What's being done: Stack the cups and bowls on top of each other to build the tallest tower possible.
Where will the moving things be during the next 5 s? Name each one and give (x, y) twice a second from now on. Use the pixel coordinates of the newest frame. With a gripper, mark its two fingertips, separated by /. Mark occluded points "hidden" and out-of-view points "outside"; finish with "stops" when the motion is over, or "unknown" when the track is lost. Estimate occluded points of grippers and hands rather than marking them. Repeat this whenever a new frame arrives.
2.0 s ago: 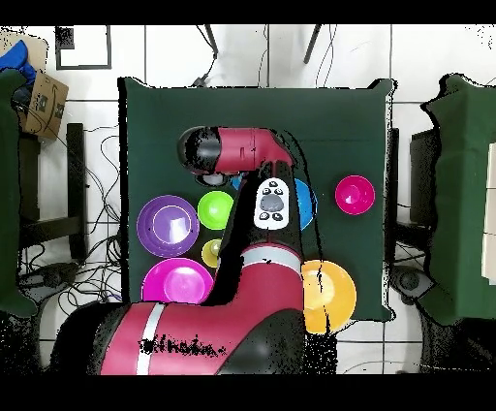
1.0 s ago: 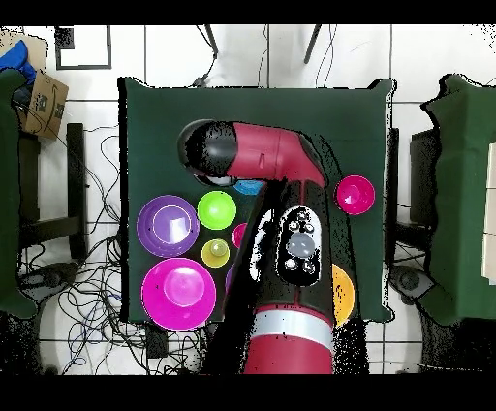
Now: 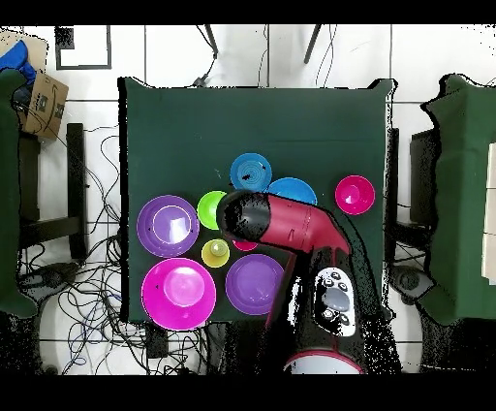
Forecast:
gripper: (253, 203)/(268, 208) (251, 219)/(266, 225) (257, 236)/(272, 241) (257, 239)/(272, 244) (254, 232)/(269, 237) (252, 224)/(267, 229) (248, 225)/(262, 229) (249, 229)/(263, 234) (257, 235)/(271, 240) (255, 240)/(269, 245) (251, 250)/(265, 255)

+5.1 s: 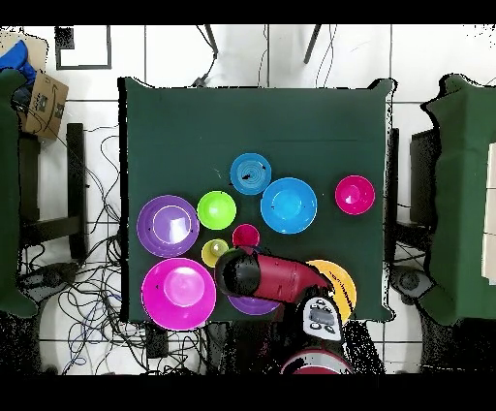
small pink cup: (246, 237) (246, 239) (246, 239) (246, 238) (244, 236) (242, 230) stops
gripper: (251, 251)/(265, 256) (253, 252)/(267, 257) (254, 252)/(268, 257) (255, 251)/(269, 256) (253, 249)/(267, 254) (250, 244)/(264, 249) (247, 241)/(261, 246) (241, 237)/(255, 242) (239, 232)/(253, 237) (240, 227)/(254, 232) (242, 229)/(256, 234)

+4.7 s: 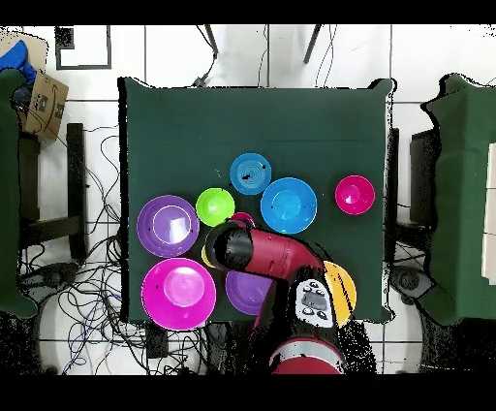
small pink cup: (241, 226) (241, 229) (241, 233) (245, 234) (248, 229) (246, 220) (235, 219) (227, 224) (227, 223) hidden (236, 187)
small green bowl: (215, 207) (215, 207) (215, 207) (215, 207) (215, 207) (214, 206) (210, 200) (207, 195) stops
gripper: (241, 226)/(255, 231) (242, 235)/(255, 239) (243, 247)/(257, 252) (248, 241)/(261, 245) (251, 230)/(264, 235) (245, 224)/(258, 230) (246, 223)/(246, 223) (241, 226)/(241, 226) (241, 227)/(241, 227) (243, 219)/(243, 219) (254, 189)/(254, 189)

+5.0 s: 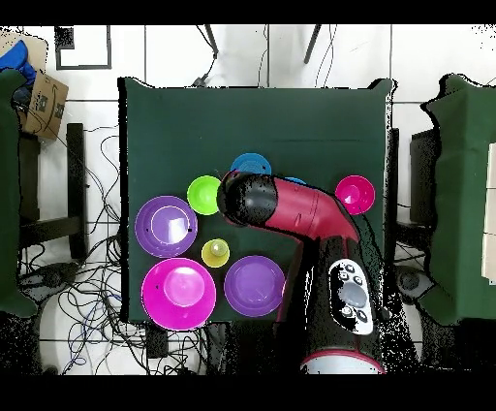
small pink cup: (236, 187) hidden hidden hidden (259, 181) (258, 181) (255, 179) (250, 176) (246, 175) (244, 177) (246, 181)
large blue bowl: (289, 205) (289, 205) (291, 207) (293, 210) (293, 210) (295, 212) (299, 219) stops
gripper: (254, 189)/(254, 189) (263, 166)/(263, 166) (269, 178)/(269, 178) (269, 188)/(269, 188) (270, 187)/(270, 187) (271, 183)/(271, 183) (268, 180)/(268, 180) (262, 179)/(262, 179) (258, 179)/(258, 179) (254, 184)/(254, 184) (258, 186)/(258, 186)

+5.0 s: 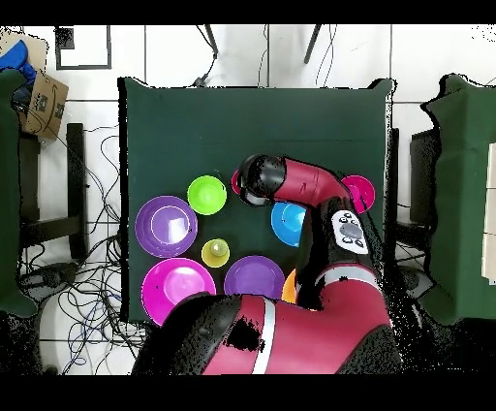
gripper: (258, 186)/(258, 186) (264, 188)/(264, 188) (265, 188)/(265, 188) (265, 190)/(265, 190) (258, 189)/(272, 194) (258, 191)/(271, 196) (257, 190)/(271, 195) (257, 188)/(271, 193) (258, 186)/(273, 191) (255, 183)/(270, 188) (251, 183)/(266, 187)

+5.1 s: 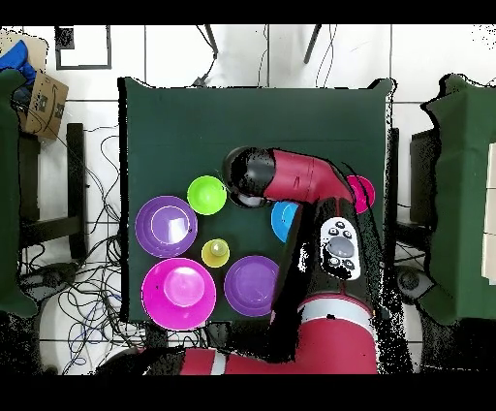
gripper: (252, 183)/(267, 188) (251, 189)/(266, 194) (241, 204)/(255, 210) (239, 227)/(253, 235) (247, 231)/(260, 239) (241, 218)/(253, 227) (225, 205)/(236, 215) (221, 193)/(231, 203) (215, 188)/(225, 198) (214, 186)/(222, 198) (209, 185)/(216, 197)

